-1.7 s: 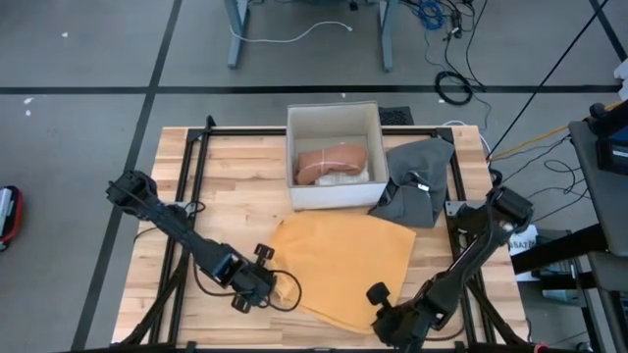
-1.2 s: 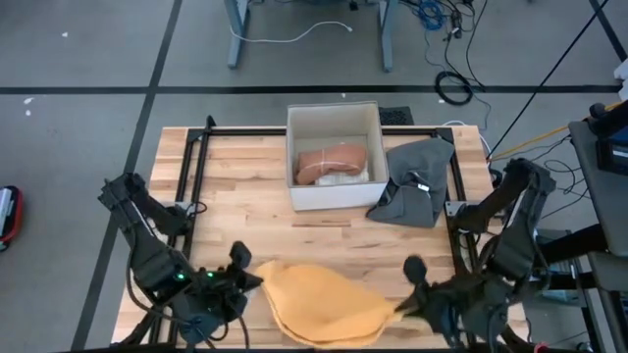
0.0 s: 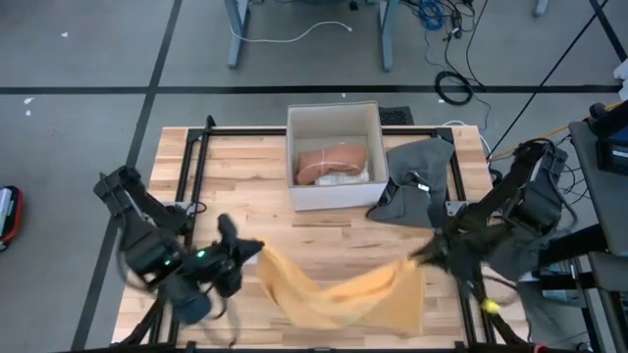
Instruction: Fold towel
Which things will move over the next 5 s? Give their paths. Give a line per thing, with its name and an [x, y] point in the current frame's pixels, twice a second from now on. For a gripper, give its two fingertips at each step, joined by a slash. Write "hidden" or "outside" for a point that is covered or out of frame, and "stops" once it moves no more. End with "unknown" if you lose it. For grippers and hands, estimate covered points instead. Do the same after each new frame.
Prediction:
yellow towel: [348, 297] [342, 282] [335, 266] [329, 251] [330, 251] [330, 251] [330, 252] [329, 253] [329, 256] [327, 259] [328, 261]
robot's left gripper: [266, 243]/[266, 243] [274, 213]/[274, 216] [279, 228]/[277, 235] [279, 268]/[277, 275] [282, 283]/[282, 289] [291, 277]/[292, 283] [290, 279]/[290, 279] [284, 288]/[284, 288] [267, 297]/[267, 297] [248, 303]/[248, 303] [243, 307]/[243, 309]
robot's right gripper: [409, 264]/[408, 263] [404, 238]/[402, 227] [383, 266]/[380, 254] [373, 276]/[369, 265] [359, 265]/[357, 255] [355, 263]/[353, 252] [360, 267]/[359, 262] [362, 269]/[362, 268] [365, 270]/[365, 270] stops

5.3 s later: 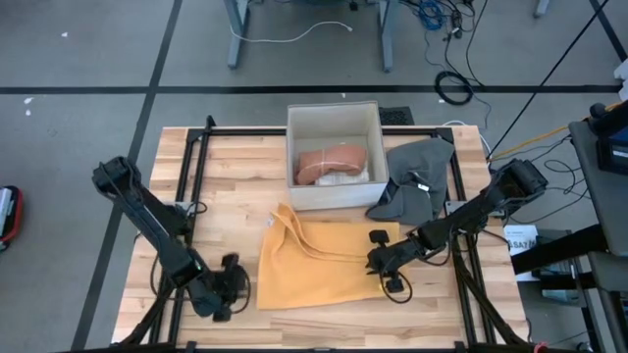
robot's left gripper: [249, 293]/[248, 299] [279, 236]/[278, 242] [290, 216]/[287, 229] [291, 216]/[287, 230] [287, 204]/[285, 218] [279, 200]/[278, 214] [263, 205]/[262, 219] [281, 193]/[282, 207] [294, 202]/[292, 214] [287, 217]/[286, 219] [284, 214]/[284, 214]
robot's right gripper: [367, 273]/[366, 269] [373, 267]/[370, 256] [376, 261]/[374, 252] [376, 257]/[376, 255] stops

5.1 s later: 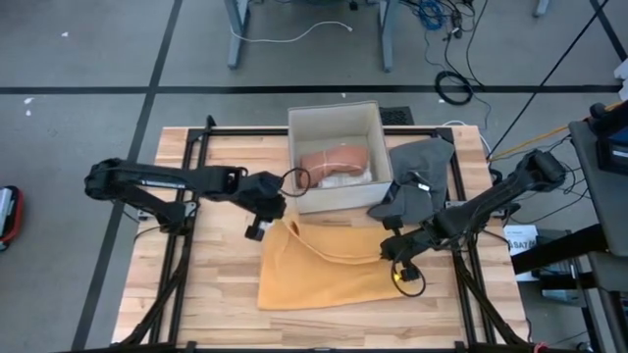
yellow towel: [331, 265] [337, 270] [340, 274] [343, 278] [346, 283] [349, 286] [345, 287] [343, 287] [349, 280] [357, 272] [365, 265]
robot's left gripper: [285, 217]/[285, 217] [268, 232]/[268, 232] [275, 255]/[275, 255] [277, 278]/[277, 278] [274, 284]/[274, 284] [275, 293]/[273, 297] [269, 301]/[267, 307] [265, 307]/[262, 313] [262, 295]/[259, 301] [285, 250]/[285, 255] [296, 252]/[296, 258]
robot's right gripper: [380, 257]/[379, 257] [401, 250]/[401, 250] [406, 257]/[406, 257] [406, 295]/[406, 294] [405, 311]/[405, 311] [407, 319]/[403, 310] [382, 301]/[379, 290] [379, 306]/[376, 296] [398, 287]/[395, 278] [405, 278]/[402, 269] [381, 281]/[379, 271]

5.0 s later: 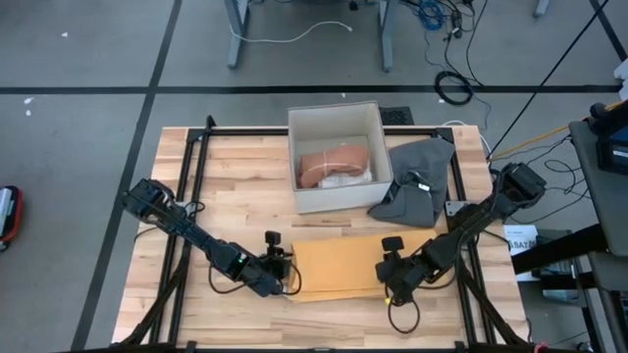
yellow towel: [365, 265] [370, 263] [374, 262] stops
robot's left gripper: [296, 254]/[296, 259] [289, 262]/[288, 268] [298, 258]/[298, 264] [308, 261]/[307, 267] [310, 279]/[308, 285] [317, 282]/[315, 288] [312, 275]/[311, 281] [320, 268]/[319, 274] [325, 265]/[324, 271] [321, 268]/[320, 274] [315, 257]/[314, 263]
robot's right gripper: [381, 279]/[379, 270] [395, 269]/[394, 259] [380, 270]/[379, 261] [353, 267]/[352, 257] [333, 269]/[332, 260] [327, 271]/[325, 262] [325, 271]/[324, 261] [326, 273]/[324, 264] stops

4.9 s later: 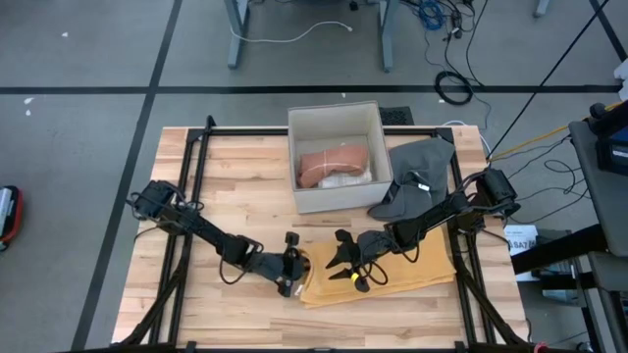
robot's left gripper: [315, 261]/[314, 267] [315, 262]/[314, 268] [308, 246]/[308, 251] [304, 252]/[303, 258] [309, 249]/[309, 255] [310, 255]/[309, 261] [316, 255]/[315, 261] [309, 253]/[308, 259] [316, 258]/[315, 264] [331, 273]/[329, 280] [319, 267]/[317, 274]
robot's right gripper: [328, 278]/[325, 268] [328, 278]/[325, 268] [327, 275]/[324, 265] [321, 262]/[320, 252] [303, 269]/[301, 260] [310, 262]/[308, 253] [324, 268]/[321, 259] stops

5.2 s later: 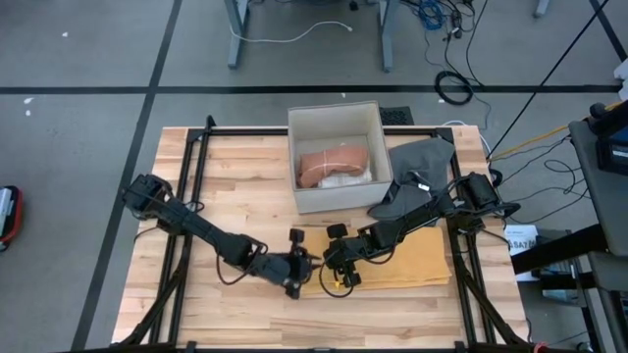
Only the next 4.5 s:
robot's left gripper: [323, 258]/[322, 264] [330, 240]/[330, 246] [322, 266]/[320, 272] [316, 271]/[314, 277] [318, 240]/[317, 246] [312, 272]/[310, 277] [307, 263]/[305, 268] [304, 261]/[303, 266] [307, 275]/[305, 281] [313, 260]/[312, 265]

